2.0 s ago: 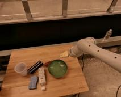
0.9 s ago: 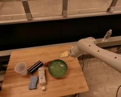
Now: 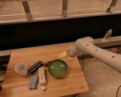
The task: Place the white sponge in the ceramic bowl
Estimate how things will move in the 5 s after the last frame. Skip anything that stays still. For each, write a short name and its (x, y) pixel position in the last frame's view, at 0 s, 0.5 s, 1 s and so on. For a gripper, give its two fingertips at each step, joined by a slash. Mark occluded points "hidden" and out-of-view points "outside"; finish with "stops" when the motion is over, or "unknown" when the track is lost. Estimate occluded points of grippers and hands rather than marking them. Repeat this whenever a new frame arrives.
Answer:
robot's right gripper: (59, 57)/(70, 57) (59, 57)/(71, 57) (53, 59)/(65, 56) (40, 69)/(52, 61) (41, 70)/(52, 61) (32, 74)/(43, 63) (20, 82)/(30, 67) (23, 85)/(32, 71) (30, 83)/(38, 71) (28, 83)/(35, 70) (26, 84)/(33, 71)

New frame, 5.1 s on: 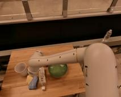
blue-grey sponge: (33, 82) (33, 83) (33, 83) (33, 83) (32, 87) (32, 85) (33, 79) (41, 71) (52, 68) (56, 67) (57, 67)
robot's right gripper: (27, 84)/(33, 71) (27, 87)/(33, 74) (30, 89)/(36, 76) (32, 86)/(35, 79) (33, 83)/(34, 82) (32, 80)/(33, 79) (34, 73)/(34, 72) (41, 65)/(42, 65) (55, 63)/(55, 62) (59, 62)/(60, 62) (60, 62)/(61, 61)

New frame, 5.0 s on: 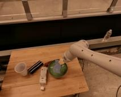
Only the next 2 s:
blue-grey sponge: (57, 67) (59, 65) (58, 66) (56, 66) (56, 67)
robot's right gripper: (60, 62)/(61, 61) (64, 60)/(65, 59) (59, 62)/(60, 61) (57, 63)/(61, 60) (55, 64)/(63, 58)

